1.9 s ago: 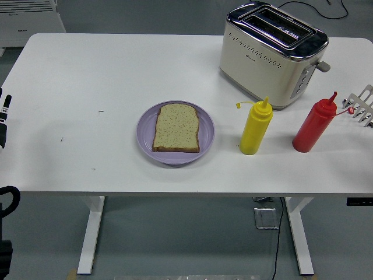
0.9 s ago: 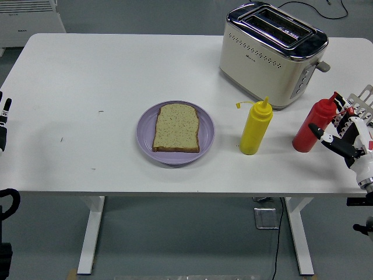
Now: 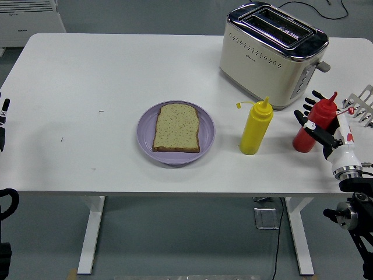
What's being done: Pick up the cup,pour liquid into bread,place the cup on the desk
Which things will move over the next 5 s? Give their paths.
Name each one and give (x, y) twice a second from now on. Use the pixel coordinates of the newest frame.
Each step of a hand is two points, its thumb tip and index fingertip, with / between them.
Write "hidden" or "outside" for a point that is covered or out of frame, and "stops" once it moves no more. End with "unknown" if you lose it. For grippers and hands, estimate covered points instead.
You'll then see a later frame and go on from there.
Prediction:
red squeeze bottle: (315, 125) (325, 124) (340, 114) (354, 52) (295, 15) (242, 45) (247, 36) (262, 16) (261, 25) (308, 4) (350, 27)
right robot hand: (296, 113)/(314, 93) (305, 108)/(317, 102) (321, 93)/(331, 93) (323, 39)/(335, 36) (268, 25)/(269, 9) (225, 68)/(213, 38) (230, 59)/(219, 28) (238, 39)/(231, 6) (239, 42)/(233, 17) (279, 2)/(288, 0) (330, 11)/(340, 7)

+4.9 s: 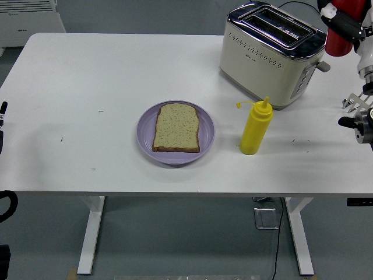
red squeeze bottle: (346, 16) (368, 72) (341, 97) (321, 111) (315, 116) (314, 120) (314, 122) (312, 122) stops
right robot hand: (321, 2)/(333, 0) (365, 45)/(371, 33) (331, 79)/(333, 71) (308, 96)/(309, 90) (301, 101)/(302, 96) (300, 106)/(300, 100) (301, 110)/(303, 103) (295, 114)/(310, 98) (295, 118)/(321, 95) outside outside

